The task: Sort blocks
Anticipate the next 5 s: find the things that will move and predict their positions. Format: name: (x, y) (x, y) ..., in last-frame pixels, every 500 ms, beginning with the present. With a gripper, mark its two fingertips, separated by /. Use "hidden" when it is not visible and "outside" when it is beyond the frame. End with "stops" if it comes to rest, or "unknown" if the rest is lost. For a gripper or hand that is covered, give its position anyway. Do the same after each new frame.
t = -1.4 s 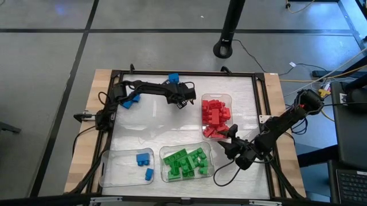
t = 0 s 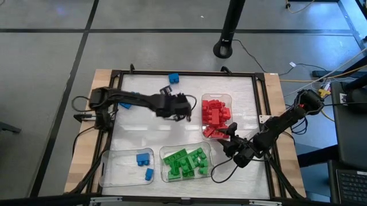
blue block: hidden hidden hidden (137, 160) (139, 160) (138, 160) (139, 171) stops
robot's left gripper: (177, 97)/(177, 98) (160, 129)/(160, 129) (141, 158)/(141, 158) (134, 159)/(135, 160) (130, 158)/(134, 165) (130, 156)/(133, 164) (130, 159)/(133, 166) (141, 122)/(144, 129) (134, 107)/(137, 113) (135, 100)/(139, 105) (132, 96)/(136, 101)
robot's right gripper: (217, 139)/(217, 130) (217, 139)/(217, 130) (217, 145)/(216, 135) (216, 148)/(215, 138) (216, 148)/(215, 137) (216, 148)/(215, 138) (216, 149)/(215, 139) (216, 149)/(215, 138) (216, 146)/(215, 136) (217, 144)/(216, 135) (217, 142)/(216, 133)

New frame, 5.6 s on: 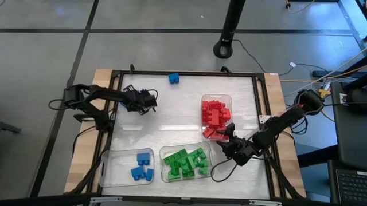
small blue block: hidden hidden hidden hidden hidden hidden hidden hidden (141, 149) (138, 161) (140, 165)
robot's left gripper: (136, 93)/(139, 99) (136, 89)/(139, 94) (133, 86)/(137, 91) (132, 88)/(133, 88) (136, 89)/(136, 89) (144, 92)/(144, 92) (149, 97)/(149, 97) (149, 123)/(149, 123) (139, 148)/(139, 148) (138, 157)/(138, 157) (138, 150)/(140, 154)

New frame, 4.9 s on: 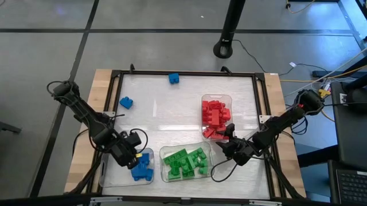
robot's left gripper: (138, 151)/(139, 155) (145, 135)/(149, 142) (139, 102)/(145, 108) (131, 95)/(138, 100) (130, 96)/(136, 100) (129, 100)/(135, 105) (129, 102)/(133, 106) (128, 104)/(130, 106) (129, 103)/(132, 105) (134, 102)/(136, 104) (145, 112)/(147, 115)

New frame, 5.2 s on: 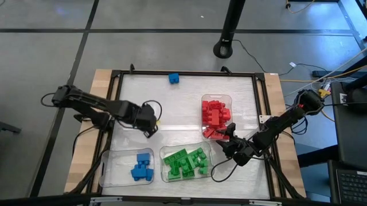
robot's left gripper: (147, 119)/(149, 122) (147, 146)/(149, 150) (147, 154)/(148, 159) (146, 152)/(149, 160) (152, 141)/(156, 150) (165, 113)/(169, 122) (168, 114)/(171, 122) (165, 104)/(169, 111) (165, 83)/(170, 89) (170, 73)/(175, 77) (169, 73)/(174, 77)
robot's right gripper: (216, 140)/(216, 131) (216, 140)/(216, 131) (216, 141)/(216, 132) (216, 141)/(216, 132) (216, 141)/(216, 132) (216, 141)/(216, 132) (215, 140)/(214, 129) (197, 104)/(197, 93) (199, 90)/(200, 79) (205, 94)/(205, 84) (206, 96)/(205, 86)

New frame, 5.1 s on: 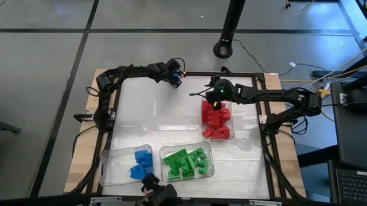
blue block: (137, 173) (138, 175) (139, 180) stops
blue block: (147, 160) (147, 162) (150, 167) stops
blue block: (175, 77) (171, 84) (169, 91) (169, 95) (169, 96) (169, 98) stops
blue block: (141, 156) (142, 157) (144, 162) stops
narrow blue block: (149, 172) (149, 174) (151, 180) stops
robot's left gripper: (169, 74)/(174, 79) (168, 81)/(171, 87) (166, 89)/(168, 96) (168, 89)/(169, 96) (168, 89)/(169, 96) (168, 87)/(169, 98) (167, 86)/(167, 98) (169, 88)/(169, 99) (170, 90)/(170, 101) (168, 93)/(168, 103) (168, 93)/(169, 104)

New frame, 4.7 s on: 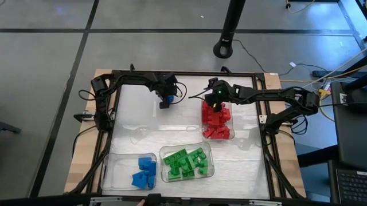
blue block: (169, 99) (169, 99) (169, 100) (169, 99) (155, 121) (145, 146) (135, 171) (132, 171) (118, 174) stops
robot's left gripper: (168, 93)/(168, 104) (168, 93)/(168, 104) (168, 95)/(168, 103) (168, 94)/(169, 103) (156, 116)/(157, 126) (138, 156)/(138, 167) (135, 163)/(135, 175) (137, 159)/(138, 174) (143, 151)/(141, 168) (159, 120)/(156, 137) (151, 96)/(152, 113)
robot's right gripper: (206, 99)/(205, 89) (206, 99)/(205, 89) (206, 99)/(205, 89) (206, 99)/(205, 90) (203, 111)/(201, 101) (204, 141)/(201, 129) (205, 152)/(202, 140) (204, 152)/(202, 140) (202, 149)/(201, 137) (197, 121)/(196, 112) (208, 103)/(208, 100)

